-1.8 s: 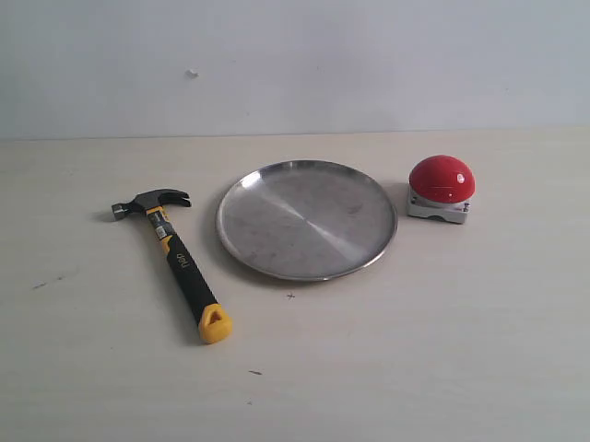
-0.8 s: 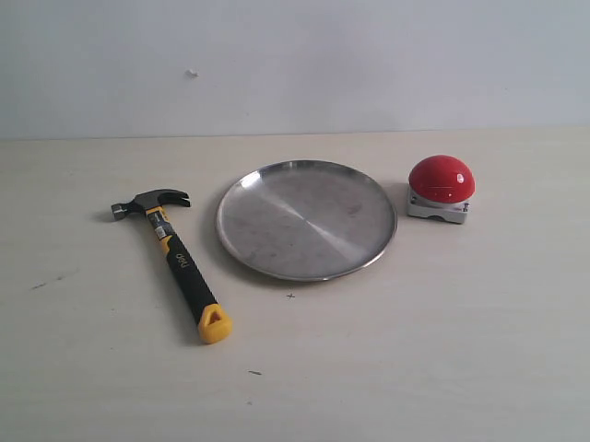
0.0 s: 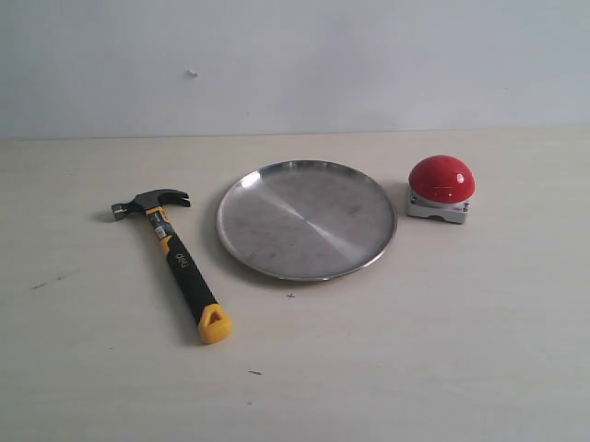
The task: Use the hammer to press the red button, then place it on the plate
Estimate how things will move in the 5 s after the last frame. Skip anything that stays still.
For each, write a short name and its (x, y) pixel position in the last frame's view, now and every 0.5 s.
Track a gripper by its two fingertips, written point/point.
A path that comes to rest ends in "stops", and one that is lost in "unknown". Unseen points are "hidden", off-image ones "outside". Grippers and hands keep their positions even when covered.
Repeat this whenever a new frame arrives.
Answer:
robot's left gripper: outside outside (209, 260)/(210, 260) (214, 283)/(214, 283) (236, 251)/(237, 250) (162, 168)/(163, 168) (134, 199)/(135, 199) (147, 223)/(181, 196) (141, 232)/(178, 206) (140, 233)/(175, 208) (149, 238)/(183, 214)

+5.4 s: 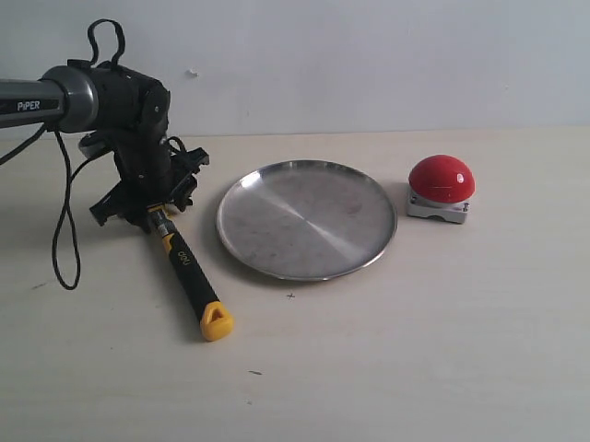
black and yellow claw hammer: (182, 256) (180, 257) (175, 261) (172, 262) (172, 262) (160, 269) (136, 277) (119, 286) (109, 288) (138, 281) (173, 283)
robot's left gripper: (143, 233)/(177, 211) (135, 240)/(166, 222) (137, 239)/(159, 228) (137, 239)/(159, 228) (137, 239)/(159, 228) (135, 238)/(158, 231) (125, 232)/(149, 230) (125, 228)/(150, 226) (122, 222)/(147, 222) (145, 215)/(169, 212) (178, 206)/(199, 200)

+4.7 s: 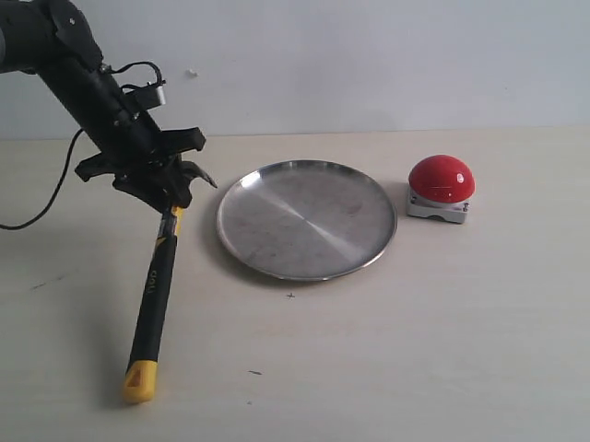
black and yellow claw hammer: (157, 276) (190, 287) (242, 299) (258, 322) (262, 325) (274, 290) (277, 278) stops
robot's left gripper: (165, 209)/(187, 203) (192, 213)/(211, 205) (232, 210)/(242, 194) (232, 250)/(239, 234) (233, 249)/(241, 235) (239, 221)/(247, 205) (241, 203)/(248, 186) stops
robot's right gripper: outside outside outside outside outside outside outside (559, 228)/(559, 227) (357, 193)/(381, 201) (277, 253)/(318, 235) (272, 295)/(321, 271)

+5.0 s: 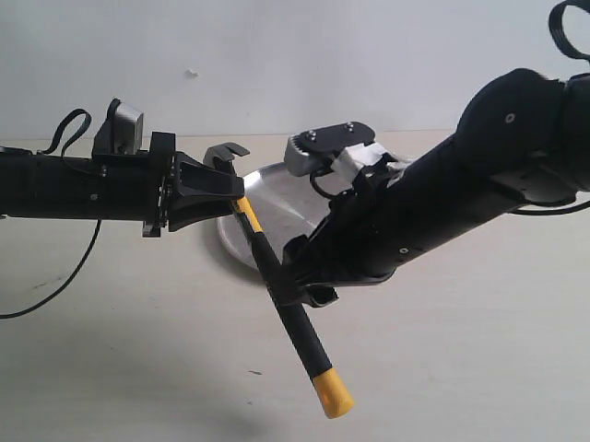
black and yellow claw hammer: (277, 277) (278, 275) (278, 274) (280, 272) (287, 265) (284, 232) (282, 198) (318, 172) (442, 122) (503, 118) (564, 114)
robot's left gripper: (241, 203)/(248, 186) (241, 203)/(248, 186) (241, 203)/(248, 186) (241, 202)/(249, 185) (241, 203)/(248, 187) (240, 201)/(250, 176) (241, 163)/(251, 132) (243, 167)/(253, 136) (201, 163)/(202, 162) (142, 191)/(142, 191) outside
robot's right gripper: (272, 295)/(321, 271) (280, 333)/(327, 309) (282, 337)/(326, 308) (276, 332)/(315, 306) (287, 332)/(304, 320) (284, 316)/(301, 305) (278, 254)/(297, 243) (312, 221)/(334, 212) (428, 168)/(453, 161) (551, 189)/(581, 185) (584, 204)/outside

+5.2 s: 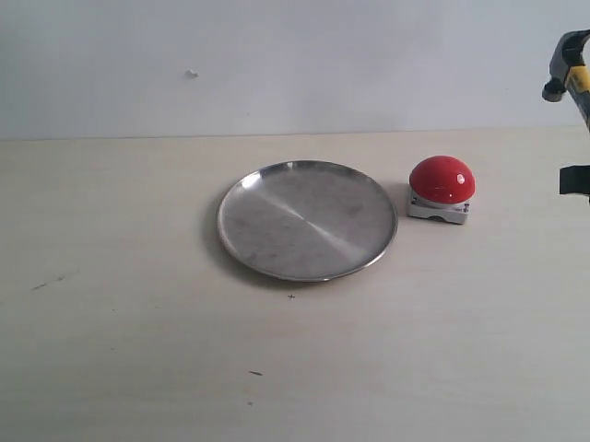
black and yellow claw hammer: (588, 112) (587, 124) (538, 172) (531, 169) (504, 173) (505, 154) (461, 167) (400, 124) (357, 112) (307, 156) (301, 170)
robot's right gripper: (585, 192)/outside (584, 203)/outside (520, 215)/(544, 214) (510, 210)/(533, 209) (490, 223)/(512, 221) (490, 180)/(512, 178) (452, 199)/(473, 199) (378, 150)/(400, 155) (322, 155)/(340, 164) (275, 188)/(291, 197) (261, 200)/(276, 209)

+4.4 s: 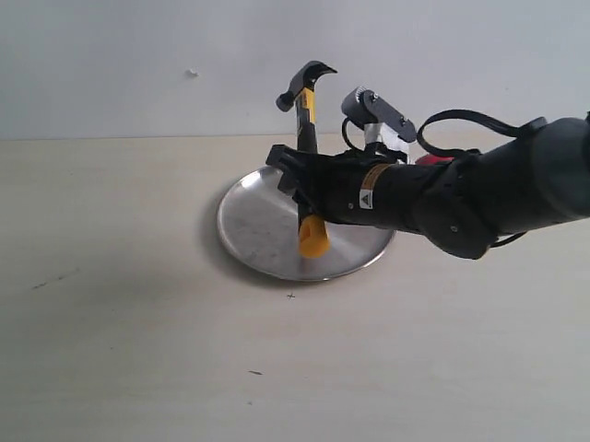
black and yellow claw hammer: (308, 153) (302, 167) (296, 182) (289, 196) (289, 196) (289, 196) (289, 191) (283, 201) stops
robot's right gripper: (279, 180)/(295, 189) (264, 203)/(279, 212) (263, 207)/(278, 216) (264, 215)/(279, 223) (264, 215)/(279, 223) (264, 215)/(279, 223) (258, 199)/(282, 214) (281, 187)/(308, 198) (373, 279)/(374, 279) (380, 279)/(380, 279) (381, 279)/(381, 279)

